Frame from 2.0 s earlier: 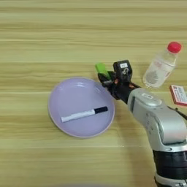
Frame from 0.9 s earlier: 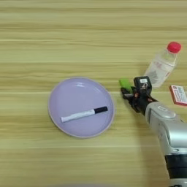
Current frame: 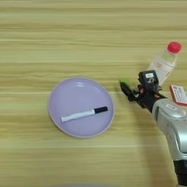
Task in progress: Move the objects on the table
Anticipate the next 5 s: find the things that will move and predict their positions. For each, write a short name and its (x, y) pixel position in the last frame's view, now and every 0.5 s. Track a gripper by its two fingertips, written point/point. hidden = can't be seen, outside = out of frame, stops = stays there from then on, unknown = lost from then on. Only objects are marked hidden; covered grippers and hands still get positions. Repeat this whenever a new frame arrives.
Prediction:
white marker with black cap: (84, 114) (84, 114) (84, 114) (84, 114) (83, 111) (81, 102) (82, 92) (85, 86) (87, 83) stops
purple round plate: (82, 107) (82, 107) (82, 107) (82, 107) (82, 107) (82, 107) (84, 101) (87, 96) (90, 92) stops
black robot gripper: (120, 82)/(139, 78) (110, 84)/(133, 73) (93, 104)/(111, 84) (83, 115)/(99, 93) (78, 117)/(92, 94) (74, 107)/(88, 86) (75, 95)/(91, 75) (79, 89)/(95, 71) (82, 86)/(98, 69) (83, 86)/(95, 74) (84, 85)/(93, 78)

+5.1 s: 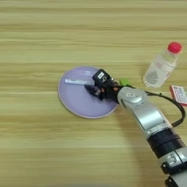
white marker with black cap: (86, 83) (88, 81) (89, 81) (95, 84) (112, 81) (128, 78) (141, 87) (143, 93) stops
purple round plate: (90, 92) (88, 90) (87, 89) (93, 92) stops
black robot gripper: (85, 85)/(93, 79) (89, 85)/(94, 80) (90, 85)/(95, 81) (96, 89)/(101, 85) (112, 86)/(117, 82) (128, 82)/(133, 80) (140, 92)/(146, 89) (141, 97)/(148, 95) (140, 96)/(148, 94) (141, 97)/(153, 94) (142, 98)/(163, 92)

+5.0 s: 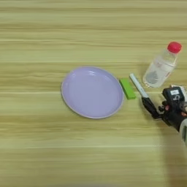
clear water bottle with red cap: (161, 66) (161, 66) (161, 66) (161, 66) (161, 66) (161, 62) (162, 57) (153, 55) (130, 55) (107, 60) (91, 71)
black robot gripper: (142, 98)/(163, 92) (142, 90)/(165, 85) (143, 82)/(168, 78) (143, 74)/(169, 71) (142, 68)/(168, 65) (144, 62)/(168, 59) (146, 56)/(168, 54) (138, 53)/(160, 51) (114, 55)/(139, 50) (92, 62)/(116, 55) (78, 74)/(99, 65)

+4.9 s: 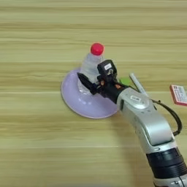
clear water bottle with red cap: (91, 70) (92, 74) stops
black robot gripper: (77, 73)/(99, 65) (78, 77)/(100, 68) (78, 81)/(101, 70) (80, 85)/(103, 73) (89, 89)/(112, 76) (100, 90)/(124, 77) (111, 90)/(136, 80) (121, 95)/(147, 87) (132, 100)/(158, 94) (132, 99)/(157, 96) (133, 98)/(150, 96)

